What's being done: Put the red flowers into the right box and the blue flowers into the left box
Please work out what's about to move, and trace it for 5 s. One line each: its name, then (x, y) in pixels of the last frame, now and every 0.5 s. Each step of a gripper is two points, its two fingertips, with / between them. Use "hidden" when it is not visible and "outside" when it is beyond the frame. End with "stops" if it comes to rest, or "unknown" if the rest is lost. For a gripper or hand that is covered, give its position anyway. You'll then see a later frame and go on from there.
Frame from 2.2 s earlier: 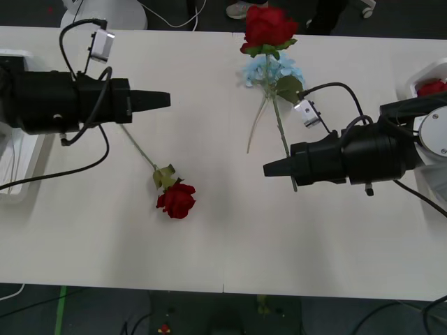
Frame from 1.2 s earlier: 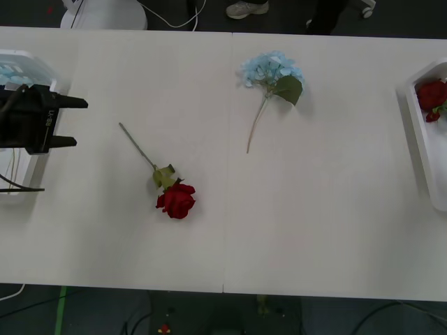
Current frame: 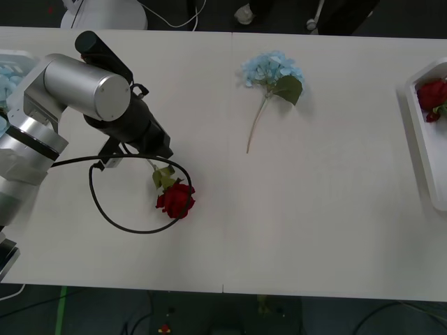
red rose: (163, 177) (163, 177) (163, 177) (157, 185) (151, 193) (144, 208) (140, 222) (144, 225) (147, 220) stops
robot's left gripper: (154, 131)/(170, 152) (151, 157)/(171, 175) (143, 161)/(164, 180) (153, 156)/(174, 175) (152, 169)/(170, 190) (138, 192)/(153, 217) (132, 210)/(144, 229) (140, 216)/(140, 217) (145, 209)/(145, 209) stops
robot's right gripper: outside outside (415, 106)/outside (290, 100)/(328, 109) (249, 119)/(285, 127) (241, 128)/(275, 137) (235, 138)/(269, 147) (232, 138)/(264, 147) (236, 139)/(261, 145) (243, 139)/(259, 142) (247, 139)/(256, 140)

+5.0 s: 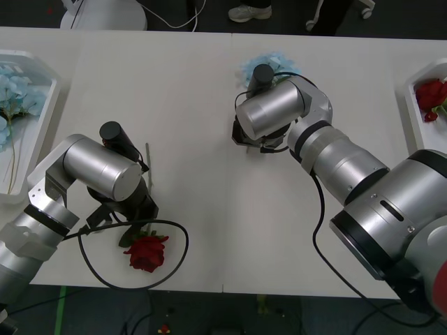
red rose: (147, 219) (142, 214) (128, 185) (124, 173) (125, 165) (141, 164) (146, 165) (147, 165) (148, 165) (148, 165) (150, 161)
blue hydrangea: (269, 92) (266, 95) (258, 105) (286, 149) (303, 170) (305, 172) (305, 172) (305, 172) (305, 172) (301, 162) (281, 104)
robot's left gripper: (146, 208)/(146, 208) (136, 208)/(136, 209) (122, 176)/(122, 177) (123, 163)/(123, 163) (115, 159)/(112, 162) (132, 140)/(110, 173) (132, 155)/(103, 178) (132, 158)/(105, 180) (140, 152)/(111, 174) (139, 152)/(124, 162) (144, 147)/(144, 147)
robot's right gripper: (247, 139)/(256, 140) (252, 140)/(253, 140) (257, 158)/(257, 158) (301, 206)/(302, 205) (322, 237)/(345, 235) (303, 190)/(341, 187) (298, 178)/(334, 178) (294, 180)/(330, 180) (297, 183)/(324, 183) (310, 183)/(310, 183) (282, 120)/(282, 120)

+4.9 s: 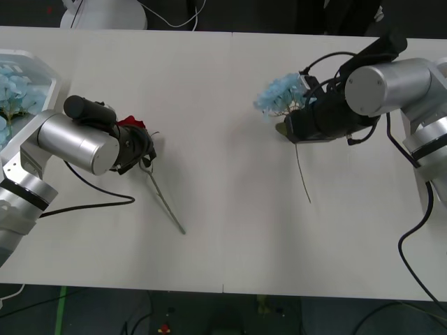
red rose: (148, 165) (154, 139) (161, 104) (186, 91) (222, 104) (234, 112) (234, 109) stops
blue hydrangea: (288, 121) (263, 59) (267, 65) (289, 108) (307, 135) (316, 137) (319, 138) stops
robot's left gripper: (141, 151)/(141, 151) (157, 123)/(157, 123) (154, 79)/(154, 80) (185, 50)/(185, 50) (222, 77)/(222, 77) (236, 87)/(236, 87) (237, 84)/(236, 84) (235, 83)/(235, 83) (236, 83)/(236, 83) (237, 80)/(236, 81) (240, 82)/(237, 84)
robot's right gripper: (291, 137)/(291, 137) (257, 76)/(257, 76) (255, 74)/(256, 74) (292, 130)/(293, 130) (310, 152)/(313, 151) (302, 144)/(326, 145) (311, 145)/(326, 146) (304, 194)/(313, 186) (270, 198)/(282, 186) (250, 200)/(258, 194) (248, 194)/(248, 193)

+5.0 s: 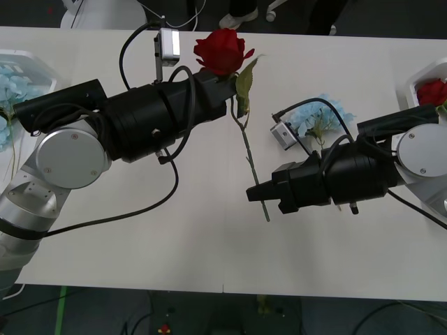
red rose: (236, 109) (240, 112) (286, 99) (438, 66) hidden hidden hidden hidden hidden hidden hidden
robot's left gripper: (240, 82)/(237, 84) (247, 78)/(223, 92) (174, 95)/(153, 105) (114, 128)/(93, 130) (110, 125)/(88, 111) (124, 132)/(105, 117) stops
robot's right gripper: (248, 194)/(248, 193) (247, 192)/(248, 192) (283, 170)/(283, 170) (427, 130)/(427, 130) outside outside outside outside (405, 148)/(445, 143) (329, 153)/(362, 149) (310, 154)/(342, 153)

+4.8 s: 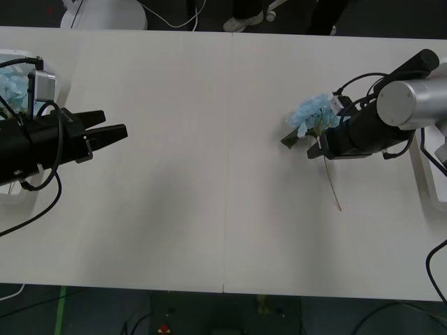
blue hydrangea: (320, 138) (319, 139) (316, 139) (307, 132) (280, 109) (233, 72) (201, 50) (191, 50) (181, 49) (163, 45) (131, 34)
robot's left gripper: (123, 129)/(105, 116) (123, 129)/(105, 116) (123, 129)/(105, 116) (123, 129)/(105, 116) (124, 129)/(105, 116) (148, 139)/(133, 127) (192, 154)/(169, 140) (218, 145)/(189, 135) (212, 130)/(201, 126) (202, 125)/(202, 125) (199, 121)/(198, 121)
robot's right gripper: (310, 154)/(342, 152) (303, 154)/(334, 152) (313, 156)/(321, 156) (312, 155)/(313, 155) (284, 114)/(285, 114) (233, 72)/(233, 72) (174, 70)/(174, 70) (167, 77)/(167, 77) (167, 77)/(167, 77) (166, 76)/(166, 76) (159, 68)/(182, 73)

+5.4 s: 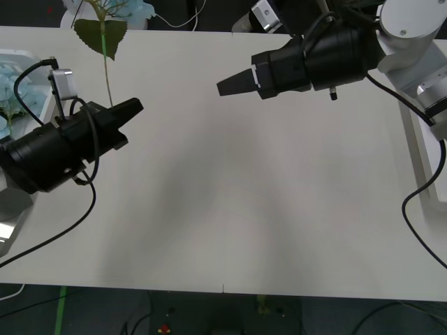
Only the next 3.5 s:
blue hydrangea: (105, 25) (13, 50) hidden hidden hidden hidden hidden hidden
robot's left gripper: (141, 102)/(140, 102) (38, 121)/(37, 121) outside outside outside (15, 109)/outside (130, 157)/(108, 136) (185, 156)/(163, 129)
robot's right gripper: (217, 86)/(234, 79) (306, 102)/(307, 70) (353, 114)/(349, 78) (351, 109)/(349, 73) stops

